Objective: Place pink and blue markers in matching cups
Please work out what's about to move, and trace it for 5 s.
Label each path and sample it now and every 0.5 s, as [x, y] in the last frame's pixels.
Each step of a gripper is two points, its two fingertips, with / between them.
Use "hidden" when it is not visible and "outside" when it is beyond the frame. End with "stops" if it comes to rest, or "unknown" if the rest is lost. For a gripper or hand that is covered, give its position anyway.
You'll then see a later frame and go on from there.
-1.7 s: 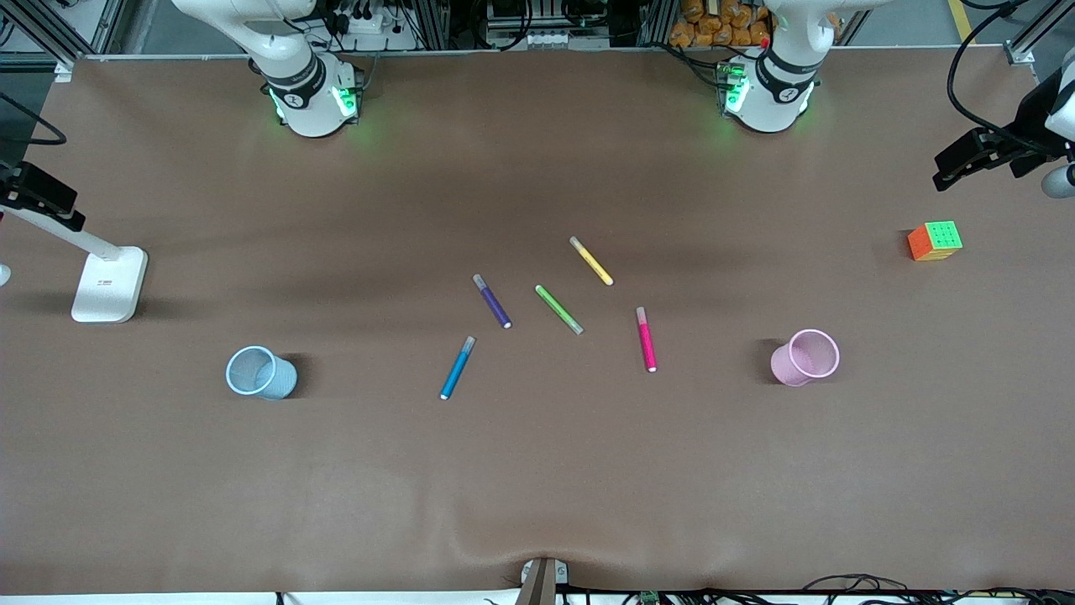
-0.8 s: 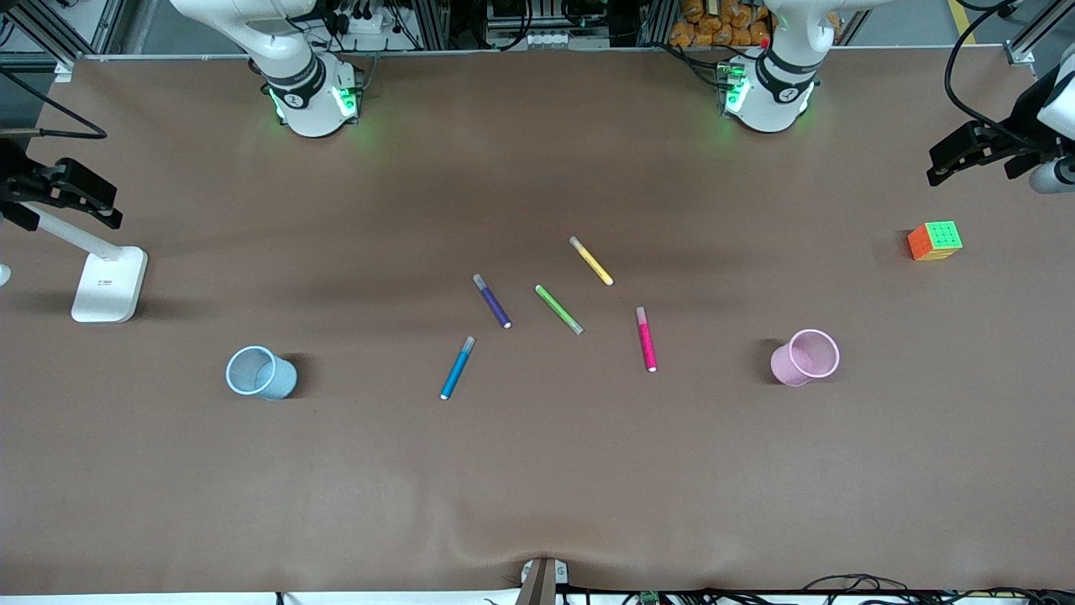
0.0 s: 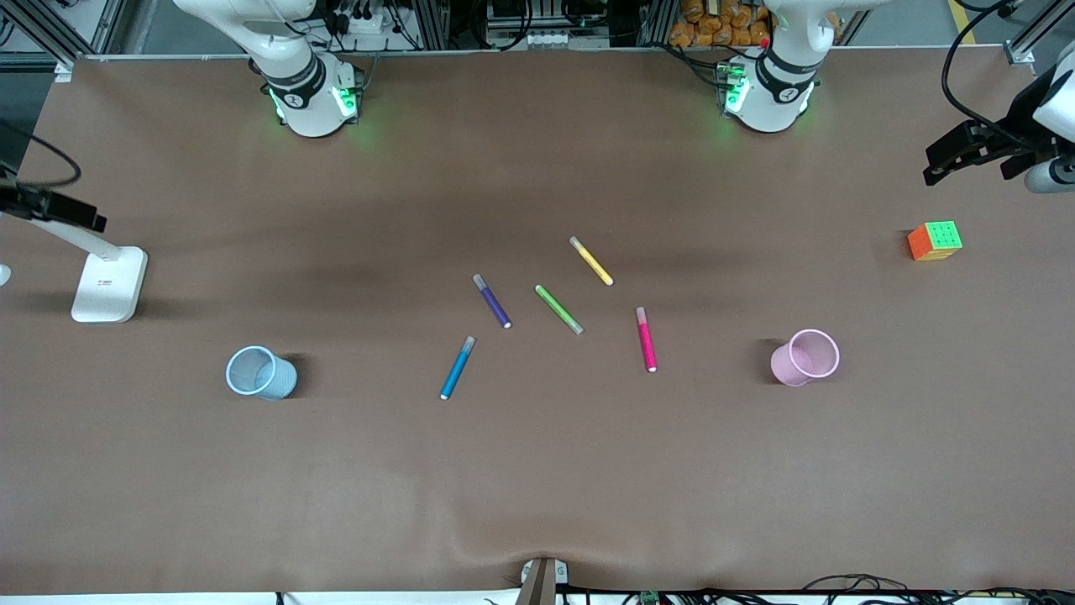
robot's left gripper: [931, 183]/[1003, 176] [926, 187]/[997, 181] [911, 202]/[981, 197] [873, 230]/[940, 230] [827, 256]/[889, 251] [765, 279]/[821, 268] [713, 288]/[767, 274] [687, 301]/[737, 287] [684, 299]/[735, 286] [676, 297]/[725, 286] [665, 299]/[713, 289]
robot's right gripper: [39, 216]/[104, 228] [40, 254]/[94, 278] [57, 300]/[103, 330] [113, 305]/[165, 326] [167, 313]/[226, 313] [261, 336]/[315, 317] [337, 326]/[389, 326] [371, 315]/[421, 326] [398, 315]/[446, 330] [414, 308]/[461, 324] [423, 314]/[468, 331]

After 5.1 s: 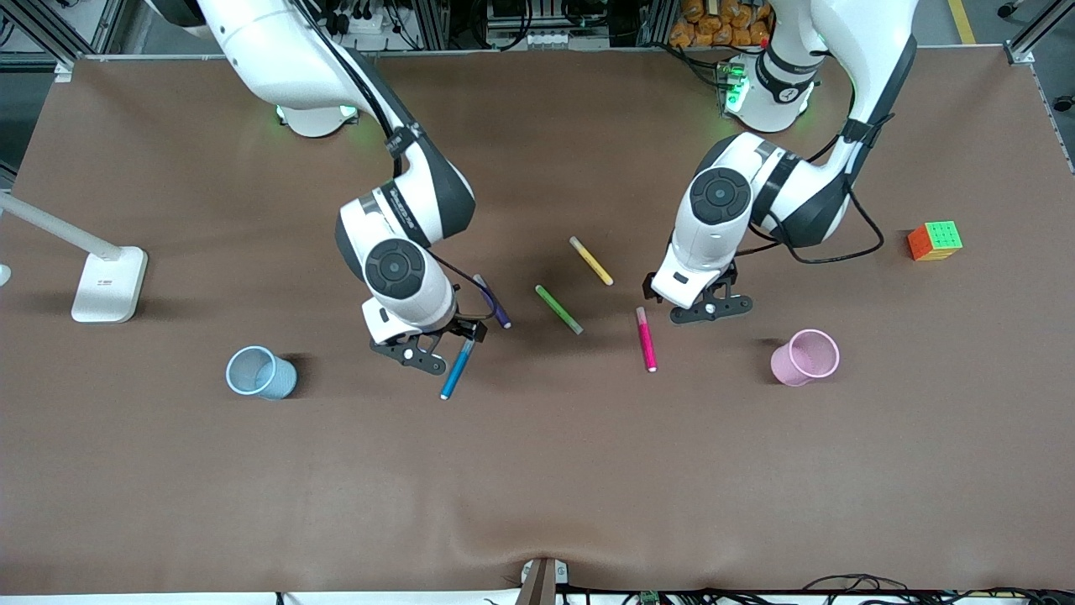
blue marker: [457, 368] [457, 368] [457, 368] [457, 368] [457, 368] [457, 368] [455, 372] [438, 378] [396, 384] [334, 378] [282, 375]
pink marker: [647, 339] [647, 339] [647, 339] [647, 339] [647, 339] [649, 339] [651, 344] [662, 348] [681, 339] [724, 321] [776, 314]
robot's left gripper: [662, 299]/[709, 291] [649, 298]/[695, 291] [638, 313]/[678, 306] [640, 317]/[668, 312] [637, 318]/[659, 314] [643, 318]/[652, 316] [644, 319]/[650, 317] [653, 329]/[659, 327] [663, 315]/[669, 311] [705, 291]/[713, 288] [770, 282]/[777, 279]
robot's right gripper: [426, 318]/[470, 334] [436, 327]/[479, 343] [445, 331]/[485, 346] [450, 329]/[490, 343] [453, 329]/[493, 343] [462, 332]/[490, 342] [472, 340]/[478, 342] [455, 345]/[462, 347] [416, 344]/[423, 346] [343, 332]/[351, 334] [266, 327]/[275, 327]

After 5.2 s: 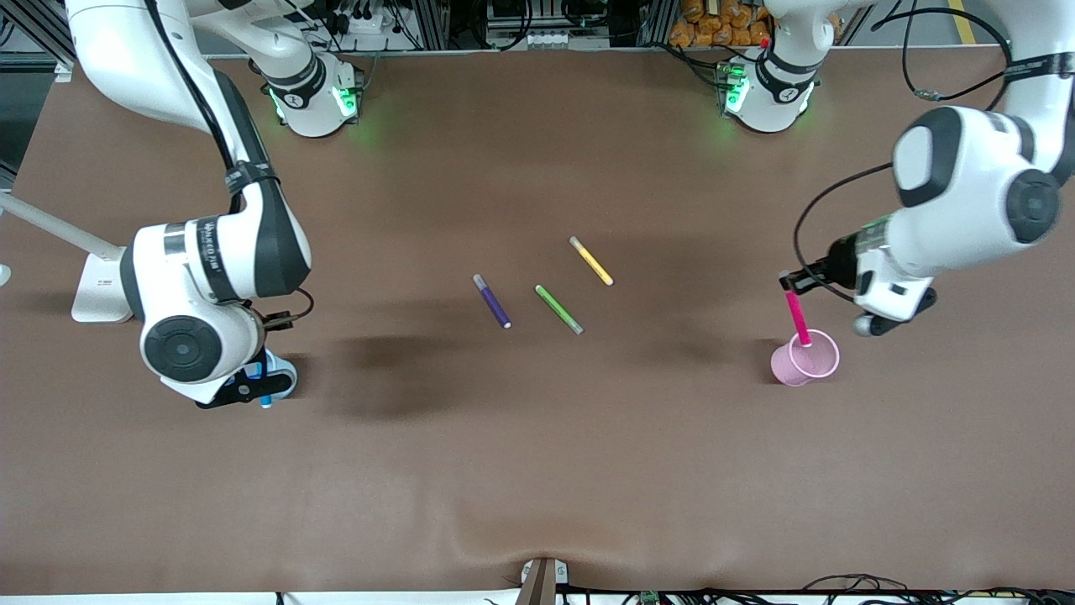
blue marker: [264, 375] hidden hidden hidden [249, 353] [248, 354] [252, 361] [262, 366] stops
pink marker: [796, 313] [813, 313] [811, 320] [809, 327] [809, 334] [810, 339] [809, 346] stops
robot's left gripper: [786, 285]/[792, 282] [806, 292]/[811, 288] [804, 302]/[808, 297] [805, 310]/[807, 304] [808, 317]/[810, 311] [811, 324]/[812, 318] [814, 332]/[814, 319] [832, 344]/[833, 302] [860, 330]/[868, 284] [865, 290]/[885, 249] [879, 259]/[913, 223]
robot's right gripper: [252, 324]/[261, 323] [220, 319]/[229, 315] [214, 323]/[220, 317] [210, 320]/[216, 313] [196, 320]/[201, 313] [199, 324]/[203, 317] [192, 332]/[196, 325] [185, 349]/[208, 312] [184, 348]/[222, 309] [169, 338]/[222, 308] [123, 325]/[185, 305]

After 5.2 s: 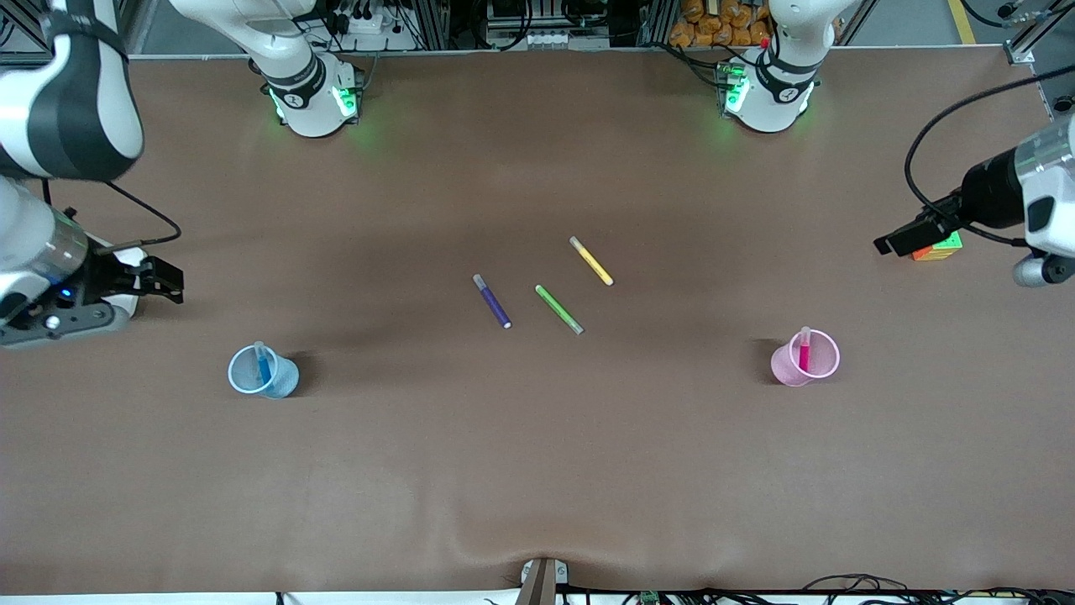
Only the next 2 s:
robot's left gripper: [882, 248]/[927, 216] [915, 230]/[983, 206] [953, 214]/[1019, 196] [922, 183]/[989, 169] [923, 176]/[992, 166]
robot's right gripper: [113, 311]/[178, 299] [97, 280]/[161, 276] [82, 238]/[146, 236] [64, 202]/[131, 201] [65, 200]/[132, 201]

